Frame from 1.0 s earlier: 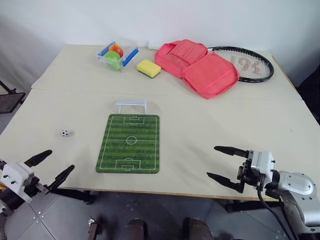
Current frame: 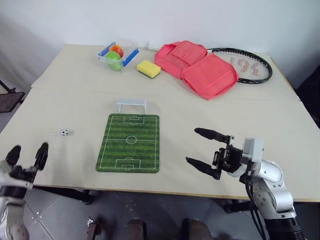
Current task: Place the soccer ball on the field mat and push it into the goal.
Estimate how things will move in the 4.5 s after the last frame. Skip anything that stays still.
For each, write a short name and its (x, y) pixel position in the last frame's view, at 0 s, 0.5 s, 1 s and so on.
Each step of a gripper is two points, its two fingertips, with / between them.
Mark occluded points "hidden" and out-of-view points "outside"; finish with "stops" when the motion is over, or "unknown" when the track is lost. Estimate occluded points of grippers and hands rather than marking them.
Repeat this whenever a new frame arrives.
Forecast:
small black and white soccer ball: (65, 133) (57, 136) (57, 136) (92, 139) (126, 165) (127, 161) stops
left gripper: (19, 145)/(46, 143) (46, 131)/(69, 130) (57, 134)/(65, 134) (95, 134)/(99, 141) (131, 160)/(132, 170) (132, 156)/(133, 170) (129, 152)/(131, 169) (120, 164)/(122, 176) (126, 176)/(126, 179) (134, 164)/(134, 167)
right gripper: (194, 130)/(186, 157) (194, 133)/(185, 160) (190, 133)/(182, 160) (209, 148)/(208, 178) (208, 157)/(210, 191) (201, 154)/(201, 187) (198, 152)/(198, 185) (198, 150)/(198, 182) (200, 150)/(199, 180) (201, 152)/(199, 181)

